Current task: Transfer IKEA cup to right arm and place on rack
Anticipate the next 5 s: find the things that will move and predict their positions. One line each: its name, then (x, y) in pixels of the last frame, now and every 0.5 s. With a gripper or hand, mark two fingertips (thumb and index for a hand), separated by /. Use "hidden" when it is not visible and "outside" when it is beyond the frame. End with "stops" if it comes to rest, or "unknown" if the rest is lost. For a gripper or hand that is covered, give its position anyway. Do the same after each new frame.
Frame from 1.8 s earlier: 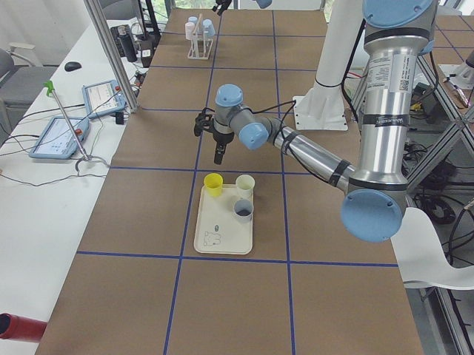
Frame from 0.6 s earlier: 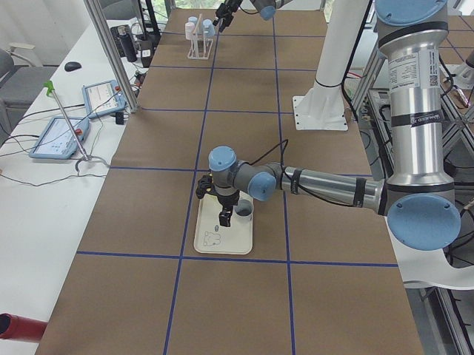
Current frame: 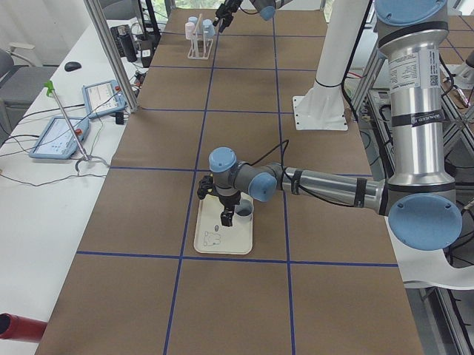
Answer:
grey cup: (243, 211) (243, 211) (243, 211) (243, 211) (237, 206) (221, 193) (204, 180) (195, 156) (192, 123) (188, 90) (198, 72)
robot's left gripper: (231, 226)/(238, 206) (232, 228)/(239, 208) (235, 227)/(241, 208) (238, 225)/(243, 210) (240, 216)/(241, 215) (236, 209)/(236, 208) (204, 183)/(204, 183) (181, 145)/(181, 144) (184, 116)/(184, 115) (196, 97)/(196, 96) (208, 74)/(208, 74)

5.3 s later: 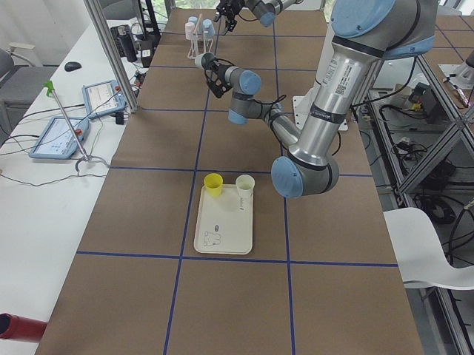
grey cup: (204, 61) (207, 55) (211, 50) (214, 46) (216, 44) (219, 42) (221, 42) (221, 42) (222, 42) (221, 41) (218, 39)
robot's left gripper: (215, 66)/(215, 66) (218, 61)/(218, 61) (219, 54)/(219, 54) (223, 51)/(222, 51) (226, 50)/(225, 49) (229, 48)/(228, 47) (229, 47)/(229, 47) (229, 47)/(229, 47) (230, 48)/(230, 47) (230, 48)/(230, 48) (234, 53)/(228, 43)
robot's right gripper: (215, 25)/(222, 38) (215, 28)/(222, 43) (213, 32)/(220, 47) (212, 34)/(220, 49) (212, 34)/(219, 49) (212, 35)/(219, 49) (212, 35)/(219, 50) (212, 35)/(219, 50) (212, 35)/(219, 50) stops

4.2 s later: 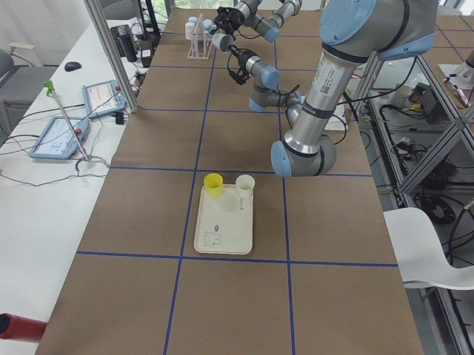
grey cup: (222, 42) (220, 40) (217, 38) (215, 36) (209, 31) (204, 26) (199, 21) (201, 22) (204, 22) stops
robot's left gripper: (230, 48)/(230, 47) (231, 49)/(229, 46) (236, 55)/(228, 42) (236, 56)/(227, 42) (232, 59)/(226, 43) (228, 69)/(226, 50) (223, 76)/(222, 57) (219, 78)/(218, 59) (215, 86)/(214, 69) (213, 93)/(213, 77) (213, 94)/(213, 77)
robot's right gripper: (212, 35)/(219, 50) (212, 39)/(217, 50) (212, 37)/(217, 48) (207, 32)/(211, 42) (198, 26)/(201, 32) (193, 18)/(197, 20) (192, 14)/(196, 11) (193, 10)/(198, 6) (196, 12)/(201, 7) (197, 14)/(202, 9) (198, 18)/(202, 13)

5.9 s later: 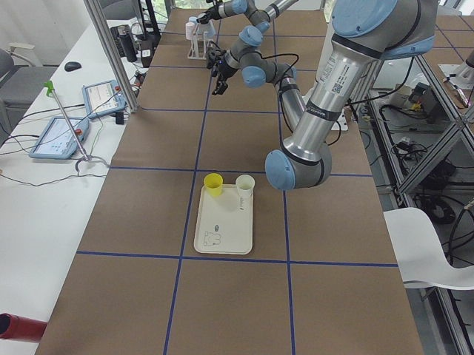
robot's left gripper: (214, 94)/(213, 78) (214, 94)/(214, 78) (214, 94)/(214, 78) (214, 94)/(214, 78) (214, 94)/(214, 78) (214, 94)/(214, 78) (214, 94)/(214, 78) (214, 94)/(214, 78) (212, 99)/(212, 82) (207, 111)/(209, 96) (212, 142)/(217, 126)

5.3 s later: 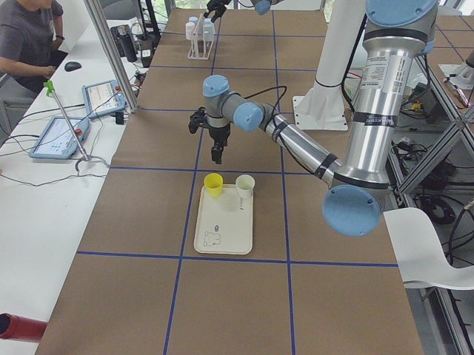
cream cup: (245, 186) (245, 186) (245, 186) (245, 186) (245, 186) (245, 186) (245, 186) (246, 184) (248, 181) (249, 178) (242, 161)
human hand (nearer) on the left: (54, 67)/(56, 72) (52, 54)/(55, 59) (60, 43)/(65, 50) (91, 40)/(95, 45) (90, 41)/(94, 46) (70, 45)/(75, 50) (51, 49)/(56, 54) (45, 54)/(49, 59) (49, 61)/(53, 65) (53, 67)/(56, 70) (56, 70)/(58, 73)
human hand (with wristwatch) on the right: (52, 47)/(54, 50) (55, 53)/(60, 56) (58, 57)/(64, 59) (61, 55)/(66, 57) (55, 52)/(60, 54) (45, 47)/(49, 50) (35, 43)/(39, 46) (34, 43)/(39, 47) (40, 48)/(47, 51) (46, 53)/(55, 56) (50, 54)/(59, 57)
robot's left gripper: (218, 162)/(224, 145) (225, 182)/(231, 165) (229, 194)/(234, 177) (237, 196)/(241, 179) (246, 202)/(247, 182) (239, 197)/(240, 177) (239, 197)/(240, 180) (241, 195)/(242, 179) (245, 194)/(246, 181) (247, 189)/(247, 186) (251, 172)/(251, 171)

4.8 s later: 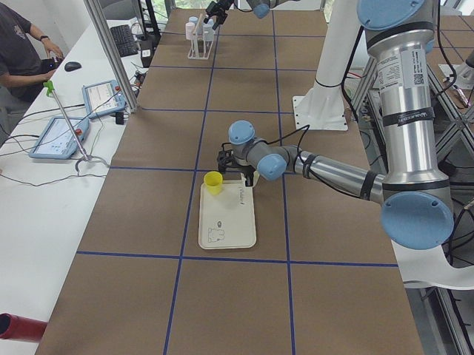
cream cup: (250, 176) (232, 144) (214, 114) (207, 106) (211, 84) (217, 60) (216, 57) (215, 55) (215, 52) (217, 51) (220, 49)
human hand (nearer) on the left: (56, 70)/(58, 73) (56, 69)/(58, 72) (56, 66)/(58, 70) (43, 39)/(50, 46) outside outside outside outside (47, 39)/(55, 47) (51, 48)/(57, 54) (55, 57)/(58, 62)
human hand (with wristwatch) on the right: (50, 55)/(59, 58) (50, 53)/(58, 56) (51, 51)/(57, 53) (57, 55)/(64, 56) (58, 56)/(65, 57) (60, 57)/(66, 57) (58, 55)/(63, 56) (55, 52)/(61, 54) (53, 50)/(58, 53) (51, 51)/(58, 54) (49, 51)/(57, 54)
robot's left gripper: (251, 183)/(251, 182) (244, 155)/(244, 154) (220, 120)/(220, 119) (213, 107)/(212, 106) (219, 82)/(219, 81) (223, 68)/(222, 68) (222, 62)/(222, 61) (219, 61)/(219, 60) (220, 59)/(220, 59) (223, 57)/(223, 56) (227, 56)/(226, 55)
robot's right gripper: (205, 24)/(213, 30) (206, 24)/(213, 30) (205, 24)/(213, 31) (206, 22)/(213, 30) (207, 20)/(214, 30) (207, 19)/(215, 32) (212, 29)/(220, 44) (214, 33)/(222, 48) (213, 36)/(221, 52) stops

